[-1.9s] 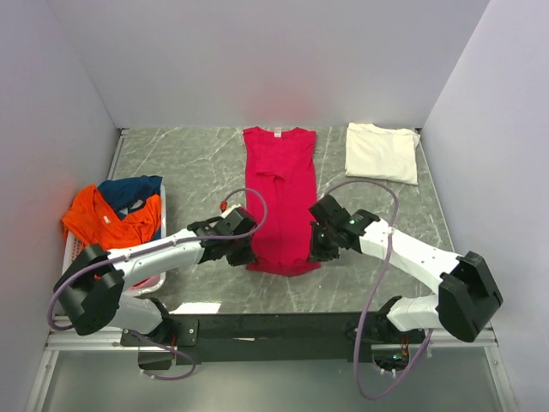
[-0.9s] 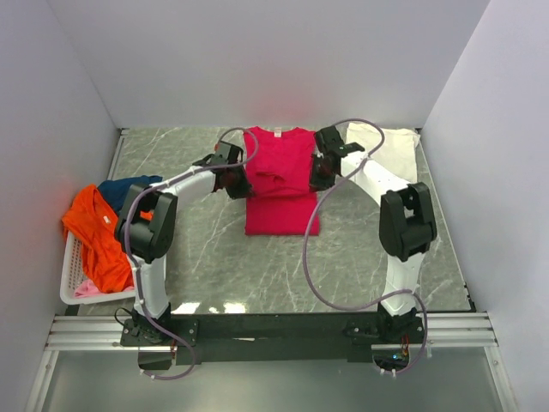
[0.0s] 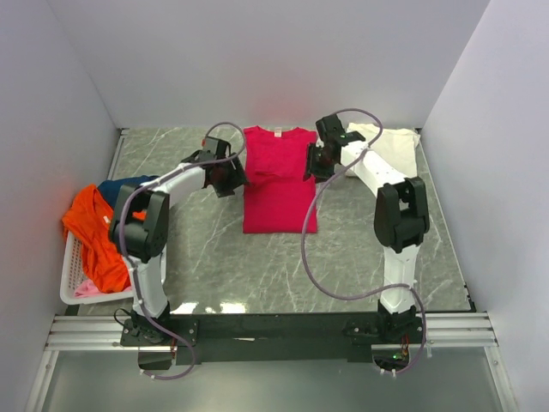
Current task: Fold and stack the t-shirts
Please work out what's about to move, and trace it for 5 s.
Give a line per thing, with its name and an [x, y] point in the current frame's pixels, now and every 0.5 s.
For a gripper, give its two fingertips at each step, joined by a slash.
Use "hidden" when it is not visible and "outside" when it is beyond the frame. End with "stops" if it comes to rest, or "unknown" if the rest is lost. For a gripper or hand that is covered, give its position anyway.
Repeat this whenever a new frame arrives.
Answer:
red t-shirt: [280, 180] [280, 180] [280, 180] [280, 180] [280, 180] [280, 180] [280, 180] [280, 180] [279, 190] [280, 209] [280, 222]
robot's left gripper: [235, 193]/[250, 185] [237, 219]/[252, 212] [236, 225]/[251, 217] [236, 227]/[251, 219] [237, 228]/[252, 221] [239, 230]/[249, 226] [245, 229]/[247, 228] [248, 228]/[248, 228] [245, 237]/[245, 237] [241, 247]/[241, 247] [235, 258]/[235, 258]
robot's right gripper: [305, 180]/[315, 182] [313, 214]/[322, 216] [312, 224]/[321, 226] [311, 228]/[318, 230] [312, 231]/[312, 231] [311, 231]/[311, 231] [311, 231]/[311, 231] [311, 231]/[311, 231] [316, 237]/[316, 237] [321, 253]/[321, 253] [324, 255]/[324, 255]

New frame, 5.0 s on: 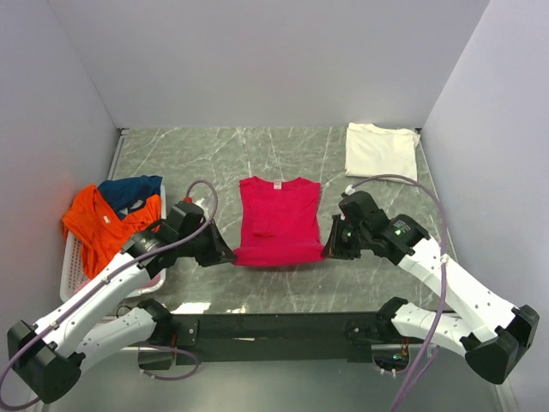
red t-shirt: [280, 223] [281, 216] [284, 212] [285, 210] [284, 207] [284, 206] [284, 206] [284, 206] [284, 206] [284, 206] [286, 200]
robot's left gripper: [235, 257]/[235, 257] [243, 233]/[243, 233] [246, 209]/[246, 209] [246, 196]/[246, 196] [245, 193]/[245, 193] [228, 182]/[243, 172] [236, 207]/[251, 199] [239, 213]/[252, 206] [246, 209]/[249, 207] stops
robot's right gripper: [324, 254]/[324, 254] [324, 228]/[324, 228] [322, 198]/[322, 198] [317, 181]/[317, 181] [312, 176]/[312, 176] [295, 162]/[308, 164] [308, 189]/[324, 192] [310, 189]/[328, 194] [306, 192]/[321, 197] [302, 192]/[315, 196] [290, 201]/[293, 201]

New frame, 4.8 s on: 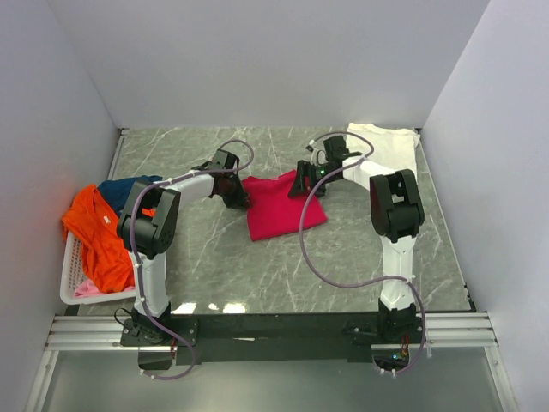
red t-shirt: [283, 205] [293, 189] [303, 174] [318, 162] [340, 149] [351, 138] [360, 136] [369, 137] [374, 143] [379, 148] [379, 148]
robot's left gripper: [250, 208]/[251, 208] [245, 210]/[258, 201] [227, 196]/[243, 188] [213, 194]/[228, 185] [212, 199]/[227, 189] [214, 199]/[228, 189] [216, 199]/[230, 189] [220, 200]/[234, 191] [221, 202]/[235, 193] [221, 201]/[236, 191] [217, 176]/[234, 168]
robot's right gripper: [288, 197]/[299, 199] [298, 197]/[298, 197] [314, 162]/[314, 162] [327, 151]/[327, 151] [353, 136]/[353, 136] [361, 127]/[361, 127] [378, 122]/[379, 122] [380, 127]/[381, 127] [388, 137]/[388, 137] [390, 143]/[414, 144] [373, 140]/[399, 145]

